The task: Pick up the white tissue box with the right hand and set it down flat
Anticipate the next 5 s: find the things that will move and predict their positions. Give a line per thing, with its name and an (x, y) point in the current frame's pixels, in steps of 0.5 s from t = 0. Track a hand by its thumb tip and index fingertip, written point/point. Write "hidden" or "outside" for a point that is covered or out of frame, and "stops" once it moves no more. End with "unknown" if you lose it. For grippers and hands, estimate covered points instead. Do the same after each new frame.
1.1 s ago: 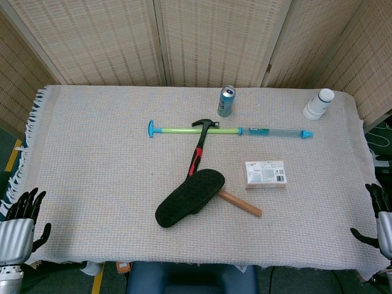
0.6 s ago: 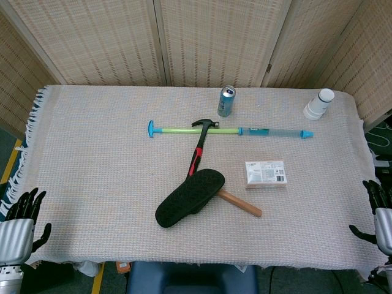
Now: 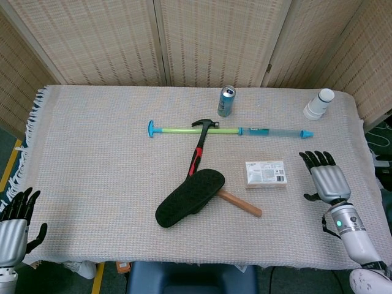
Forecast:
white tissue box: (265, 175) (265, 175) (265, 175) (267, 176) (268, 175) (263, 166) (260, 158) (257, 164) (257, 168) stops
right robot hand: (305, 195)/(300, 153) (269, 191)/(260, 153) (260, 193)/(251, 157) (255, 192)/(248, 162) (255, 188)/(250, 162) (255, 177)/(254, 150) (260, 165)/(266, 137) (258, 170)/(264, 144) (257, 174)/(262, 148) (257, 178)/(264, 146) (262, 179)/(265, 140)

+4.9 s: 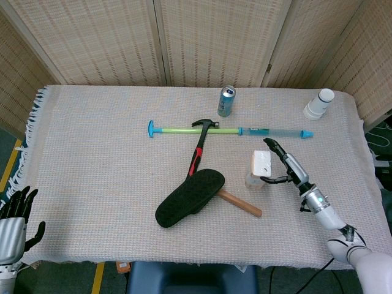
white tissue box: (258, 170) (258, 170) (258, 170) (258, 170) (258, 170) (258, 170) (258, 166) (251, 155) (256, 152) (250, 160) (251, 167)
right robot hand: (261, 178)/(264, 140) (265, 183)/(268, 139) (272, 187)/(267, 145) (265, 184)/(258, 143) (263, 179)/(257, 144) (262, 179)/(257, 149) (261, 175)/(260, 147) (259, 165)/(263, 137) (268, 162)/(275, 136) (263, 169)/(267, 144) (264, 177)/(267, 153)

